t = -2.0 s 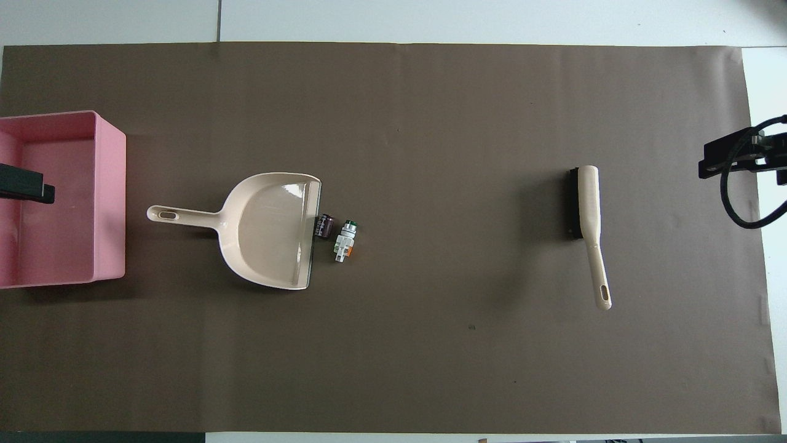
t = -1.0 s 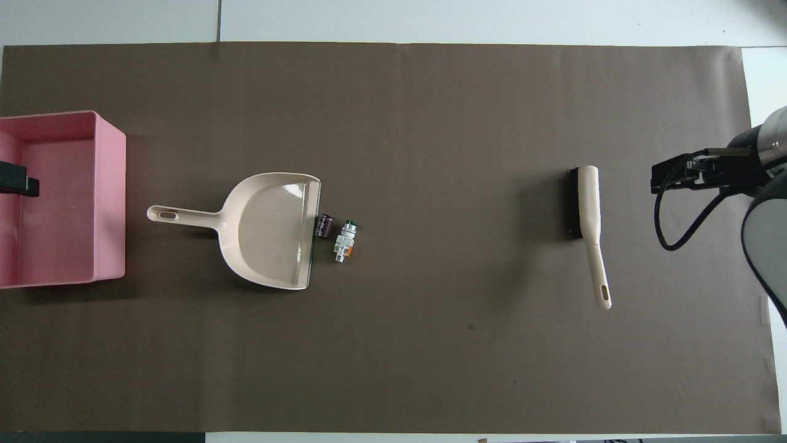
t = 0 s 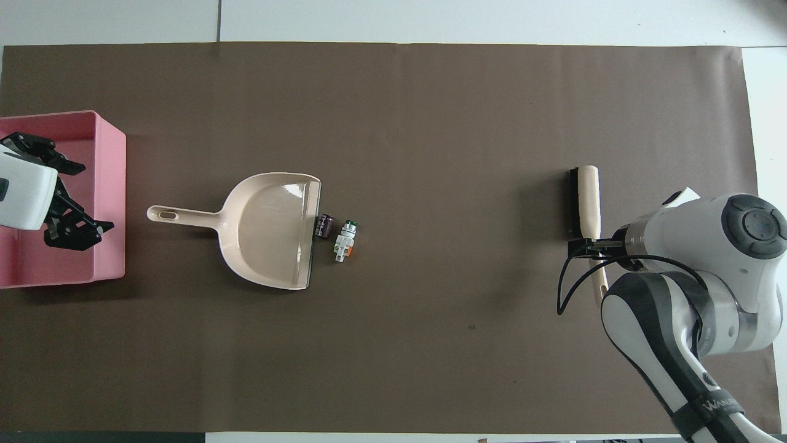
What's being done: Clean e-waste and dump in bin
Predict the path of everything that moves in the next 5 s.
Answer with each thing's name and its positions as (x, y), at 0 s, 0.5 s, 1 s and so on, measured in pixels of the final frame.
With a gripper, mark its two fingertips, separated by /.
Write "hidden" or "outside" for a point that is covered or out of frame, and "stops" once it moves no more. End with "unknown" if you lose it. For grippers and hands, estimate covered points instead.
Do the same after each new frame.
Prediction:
beige hand brush with black bristles: (590, 229) (590, 229) (590, 229) (590, 229) (575, 227) (528, 235) (477, 255) (431, 257) (381, 257) (336, 265) (293, 265)
small dark capacitor: (323, 226) (323, 226) (323, 226) (323, 226) (323, 226) (323, 226) (323, 226) (323, 226) (323, 226) (307, 221) (267, 209)
white push-button switch with green and orange parts: (346, 241) (346, 241) (346, 241) (346, 241) (346, 241) (346, 241) (346, 241) (346, 241) (342, 242) (315, 249) (261, 260)
robot's left gripper: (100, 223)/(72, 170) (160, 244)/(146, 193) (182, 240)/(177, 192) (194, 235)/(193, 192) (196, 239)/(196, 198) (199, 226)/(200, 211) (185, 229)/(185, 213) (192, 228)/(194, 212) (197, 232)/(199, 216) (199, 234)/(201, 218) (201, 237)/(203, 222)
robot's right gripper: (621, 253)/(575, 251) (622, 256)/(577, 257) (617, 259)/(576, 260) (604, 262)/(582, 262) (590, 261)/(578, 262) (545, 264)/(531, 264) (483, 295)/(469, 296) (449, 296)/(436, 298) (391, 290)/(379, 293) (348, 303)/(336, 305) (303, 301)/(290, 303)

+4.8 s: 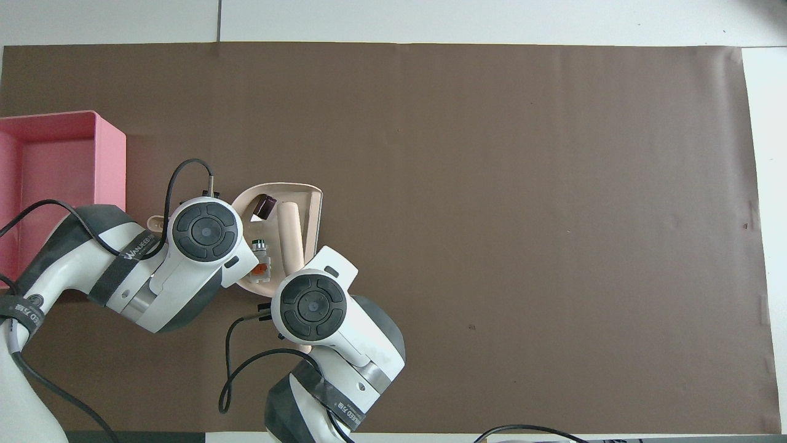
beige dustpan: (252, 240) (252, 240) (247, 235) (185, 223) (85, 194) (17, 184) (3, 197) (5, 197) (2, 198) (1, 185) (9, 195)
beige hand brush with black bristles: (294, 265) (296, 267) (370, 263) (522, 205) (598, 210) (638, 218) (639, 224) stops
small dark capacitor: (264, 207) (271, 215) (265, 208) (197, 191) (89, 167) (17, 155) (11, 173) (86, 240) hidden hidden (91, 247)
white push-button switch with green and orange parts: (261, 260) (261, 260) (260, 258) (196, 250) (99, 228) (28, 221) (0, 231) hidden (8, 231) (88, 222) (89, 221)
robot's left gripper: (200, 236)/(202, 221) (201, 236)/(203, 221) (199, 237)/(200, 222) (134, 228)/(134, 212) (20, 210)/(17, 191) outside outside outside outside outside outside
robot's right gripper: (305, 303)/(292, 306) (304, 305)/(291, 307) (375, 306)/(359, 306) (531, 233)/(517, 233) (633, 235)/(619, 235) (646, 250)/(633, 250) (651, 255)/(639, 255) (650, 257)/(631, 257) (668, 241)/(622, 244) (724, 174)/(665, 181) outside/(745, 176)

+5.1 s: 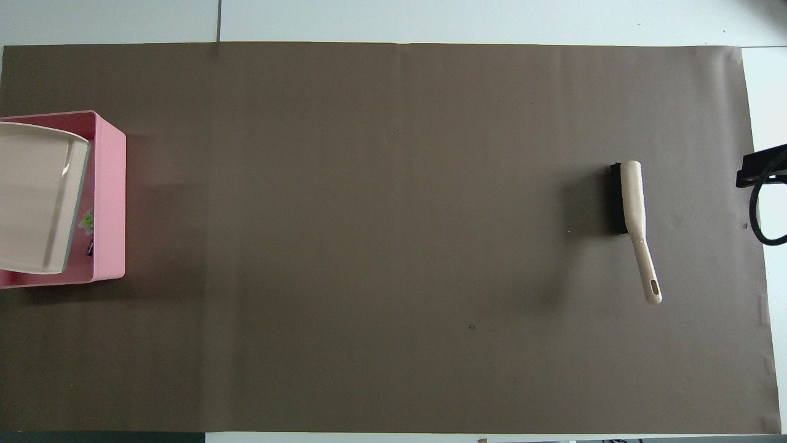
beige dustpan: (10, 196) (145, 218) (223, 234) (243, 238) (250, 240) stops
robot's left gripper: outside (66, 205)/(72, 187) (160, 227)/(164, 211) (190, 234)/(193, 219) (197, 238)/(200, 223) (188, 242)/(191, 211) (150, 258)/(122, 215) (134, 227)/(80, 209) (70, 183)/(7, 178) (56, 194)/outside (56, 203)/outside
robot's right gripper: outside/(745, 178) outside/(722, 179) outside/(724, 184) (785, 204)/(712, 194) outside/(714, 194) (786, 196)/(713, 193) stops

